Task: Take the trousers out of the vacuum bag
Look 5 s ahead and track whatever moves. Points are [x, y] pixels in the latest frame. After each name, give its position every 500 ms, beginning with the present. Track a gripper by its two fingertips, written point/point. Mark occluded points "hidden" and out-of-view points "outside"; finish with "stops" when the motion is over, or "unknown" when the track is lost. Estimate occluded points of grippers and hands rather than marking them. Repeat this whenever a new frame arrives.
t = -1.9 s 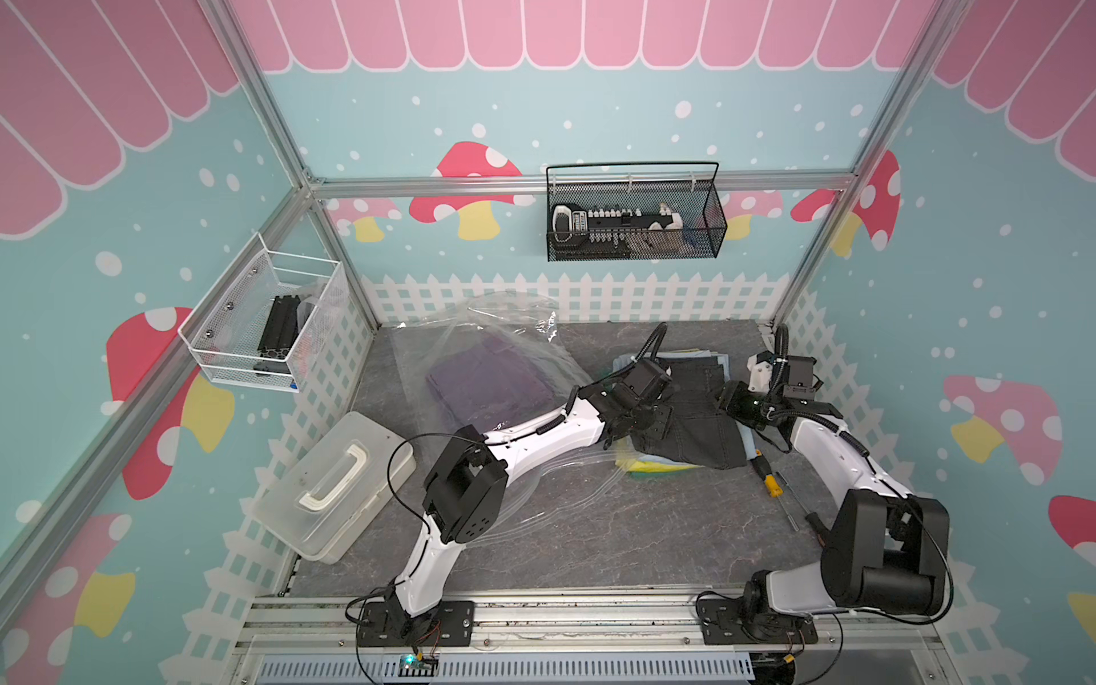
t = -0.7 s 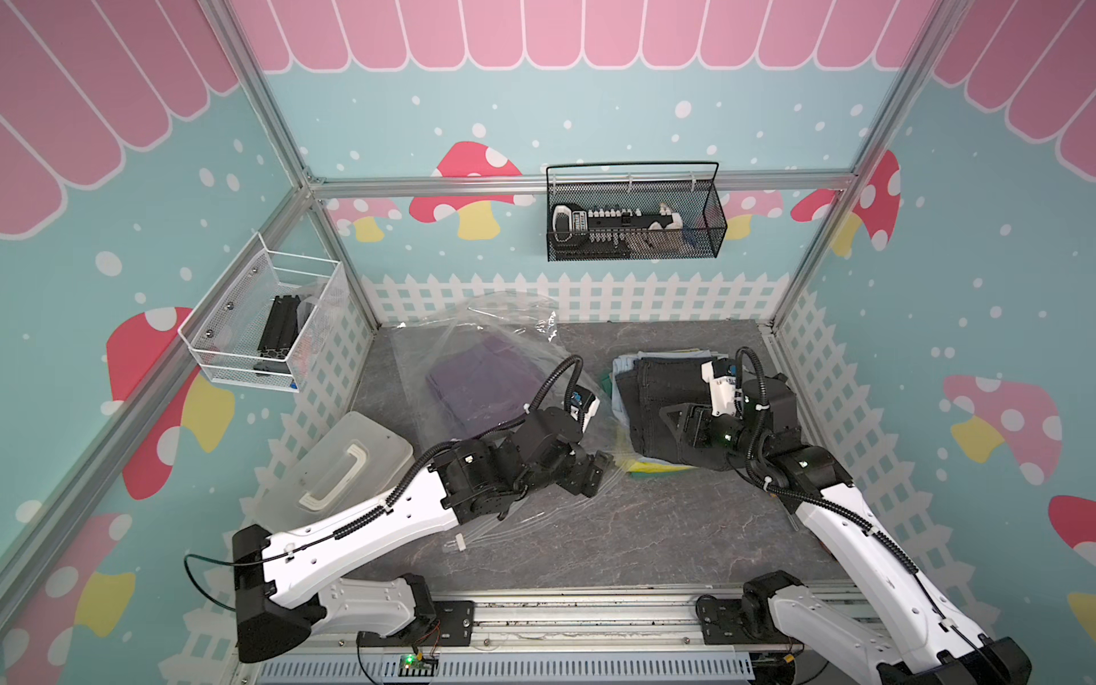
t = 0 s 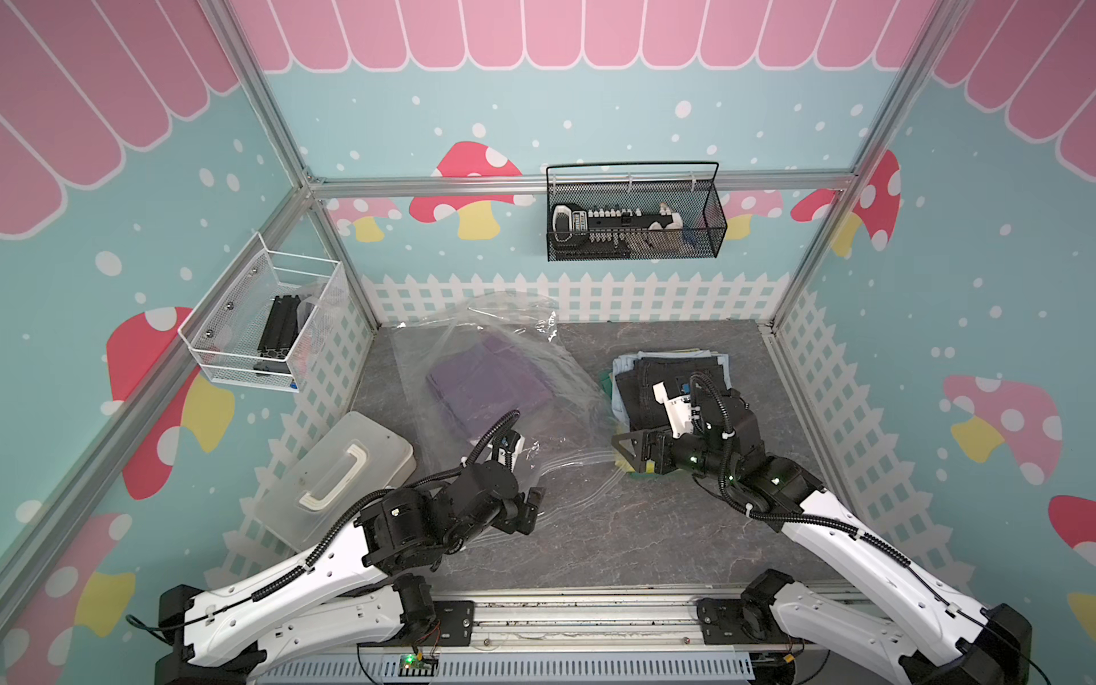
robot's left gripper: [496, 472]/[543, 492] [485, 481]/[532, 500] [484, 481]/[532, 500] [481, 485]/[529, 503] [484, 491]/[531, 510] [490, 491]/[535, 510] [492, 493]/[538, 512] [498, 489]/[529, 498] [518, 486]/[519, 487] [527, 481]/[529, 481] [526, 465]/[528, 466]
robot's right gripper: [613, 440]/[642, 432] [597, 455]/[628, 441] [600, 459]/[630, 443] [596, 463]/[626, 447] [603, 462]/[632, 448] [606, 466]/[633, 453] [606, 470]/[631, 457] [610, 480]/[629, 467] [594, 506]/[608, 490] [566, 529]/[580, 513] [537, 540]/[549, 530]

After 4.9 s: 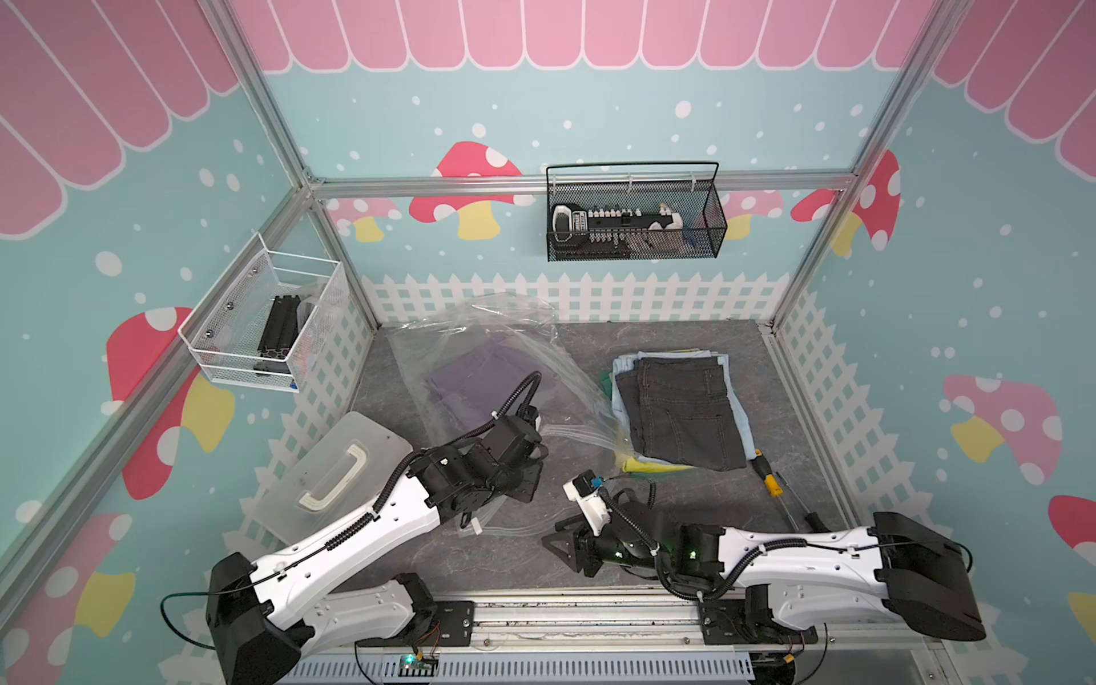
robot's left gripper: [527, 467]/[529, 468] [527, 463]/[529, 463] [531, 457]/[532, 457] stops
robot's right gripper: [543, 541]/[555, 529] [505, 536]/[517, 529] [509, 501]/[519, 499] [512, 482]/[522, 481] [517, 477]/[527, 479] [517, 445]/[531, 452] [517, 418]/[531, 429] [519, 406]/[533, 419] [516, 395]/[528, 408] [523, 404]/[524, 405] [524, 410]/[525, 411]

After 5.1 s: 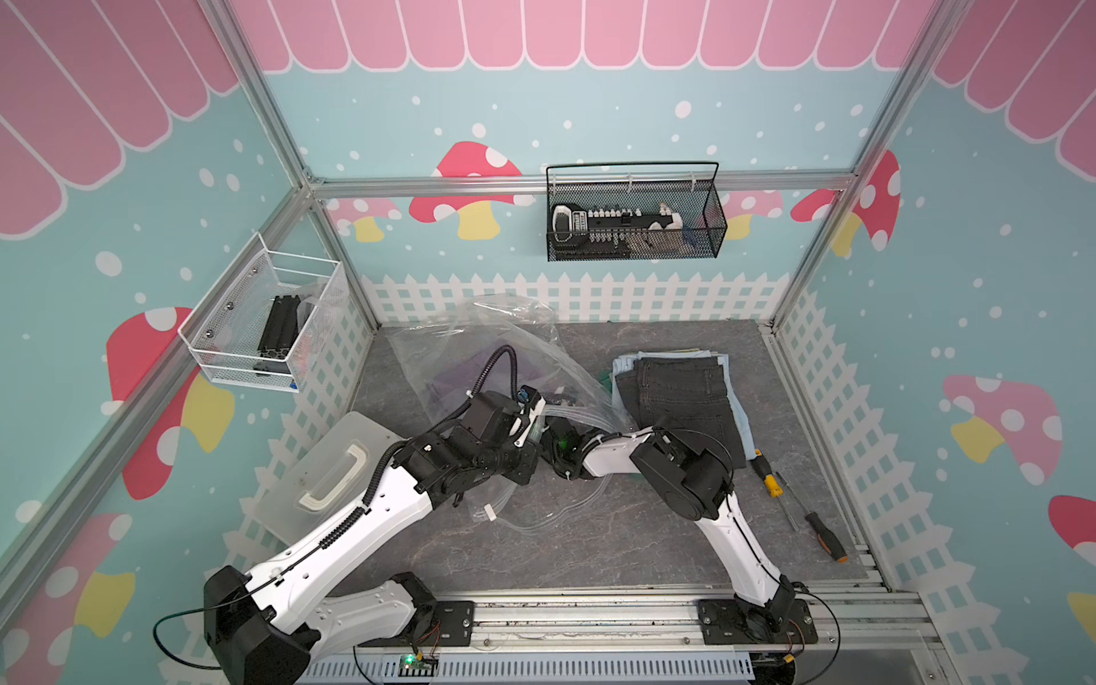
purple folded trousers: [493, 399] [502, 428] [510, 450] [514, 458] [517, 461] [517, 461] [517, 461] [519, 462] [524, 465] [528, 466] [535, 467]
robot's right gripper: [523, 412]/[524, 414] [525, 440]/[526, 441] [529, 458]/[530, 459] [532, 465]/[540, 471] [545, 456]/[559, 466] [546, 443]/[560, 455] [549, 451]/[557, 456] [552, 457]/[553, 458] [557, 464]/[558, 465] [567, 468]/[568, 469] [573, 469]/[574, 470]

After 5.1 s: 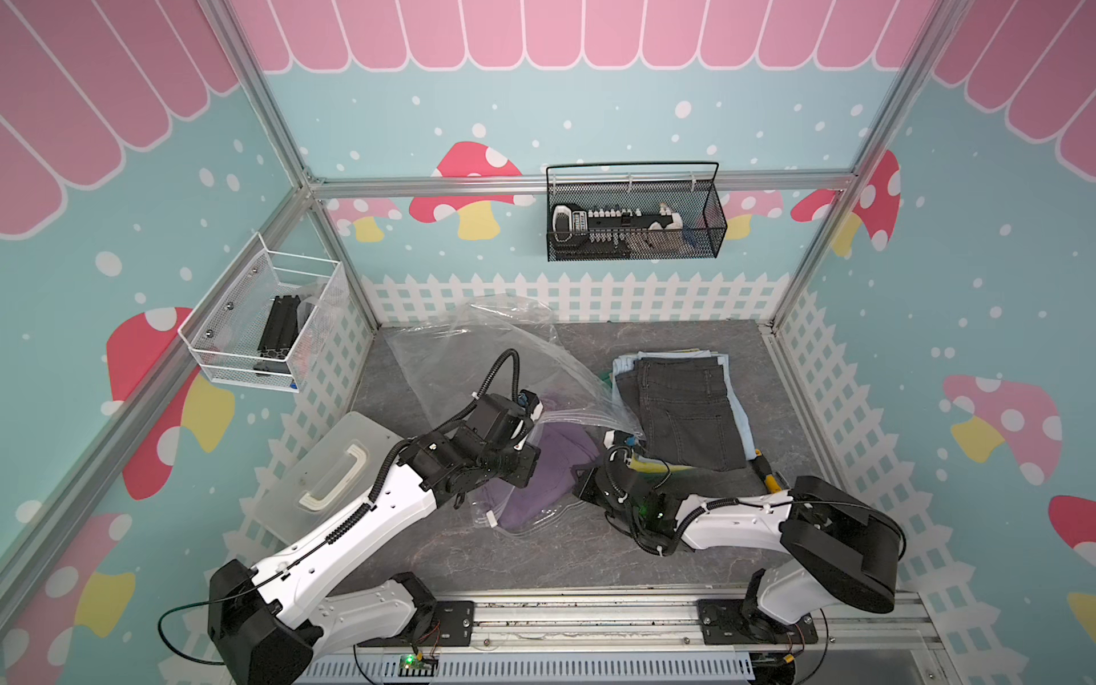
purple folded trousers: [536, 468] [542, 469] [551, 470] [571, 471] [572, 471] [571, 472] [568, 475] [567, 479] [572, 481] [583, 479] [618, 469]
robot's left gripper: [531, 455]/[532, 456] [532, 464]/[553, 475] [560, 500]/[594, 528] [564, 503]/[603, 532] [560, 513]/[591, 532] [566, 521]/[569, 522] [559, 521]/[562, 522] [562, 526]/[565, 528] [570, 532]/[573, 534] [591, 530]/[594, 532] [626, 522]/[629, 525]
robot's right gripper: [574, 469]/[575, 469] [577, 467]/[578, 468] [585, 462]/[586, 463] [608, 461]/[609, 461] [611, 462]/[612, 463] [608, 462]/[618, 468] [603, 466]/[626, 480] [598, 471]/[607, 477] [606, 479]/[609, 480] [601, 483]/[605, 482] [627, 472]/[631, 470]

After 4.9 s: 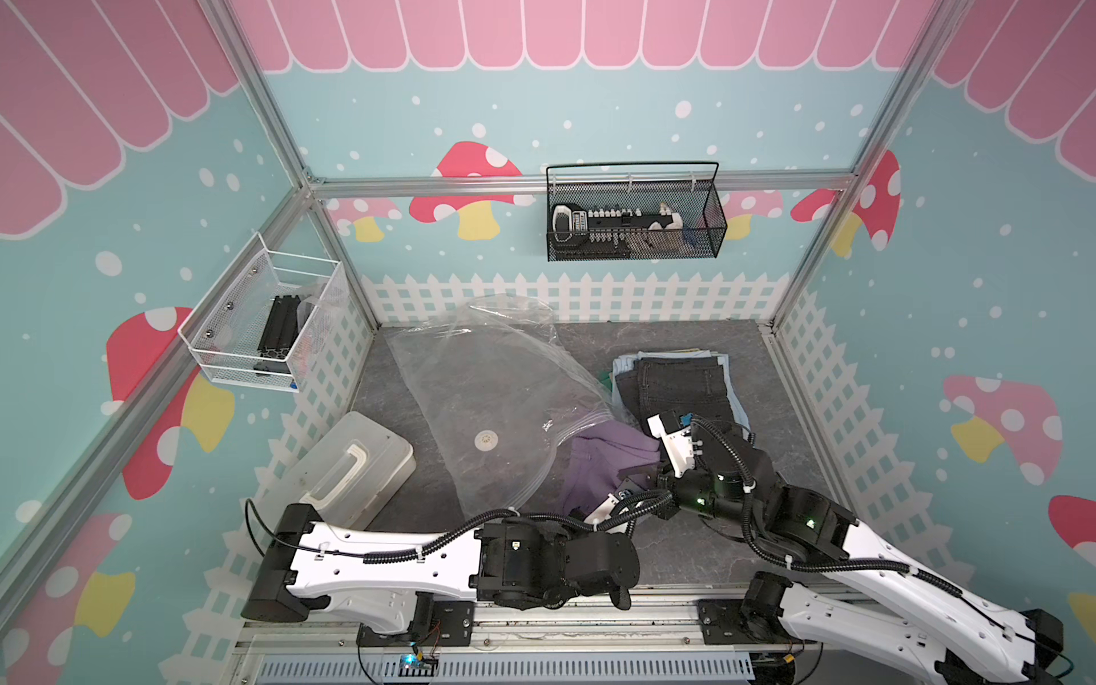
purple folded trousers: [608, 473] [658, 454] [742, 421] [748, 394] [721, 361] [712, 339] [706, 337] [699, 357] [692, 375] [686, 395] [681, 408]
robot's left gripper: [620, 524]/[623, 527] [658, 516]/[661, 520] [700, 471]/[703, 475] [693, 405]/[696, 409] [666, 352]/[669, 356] [652, 322]/[654, 325] [659, 318]/[661, 321] [657, 355]/[658, 358] [650, 390]/[654, 399] [622, 413]/[638, 438] [605, 442]/[636, 469]
robot's right gripper: [620, 474]/[623, 472] [672, 462]/[676, 460] [746, 435]/[750, 434] [743, 400]/[749, 400] [716, 360]/[722, 362] [707, 330]/[711, 333] [717, 323]/[719, 326] [712, 361]/[715, 364] [716, 384]/[718, 387] [720, 408]/[722, 410] [716, 434]/[726, 444]

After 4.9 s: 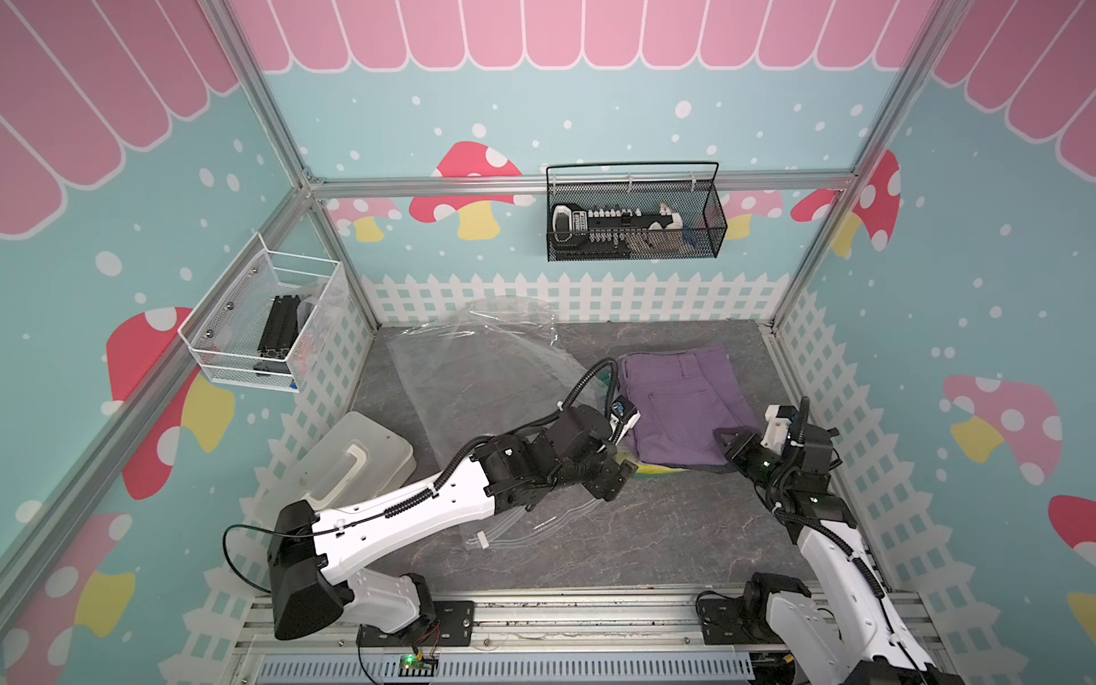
robot's left gripper: [604, 440]/[635, 469] [587, 456]/[625, 484] [555, 489]/[597, 518] [548, 513]/[591, 534] [518, 522]/[561, 526] [494, 517]/[536, 512] [472, 510]/[513, 500] [493, 512]/[532, 513] [515, 514]/[549, 519] [526, 504]/[562, 501] [548, 487]/[580, 482]
robot's right gripper: [716, 431]/[724, 439] [724, 437]/[757, 456] [705, 423]/[745, 431] [664, 441]/[707, 438] [659, 436]/[703, 433] [660, 435]/[704, 431] [658, 433]/[701, 429] [657, 426]/[701, 421] stops

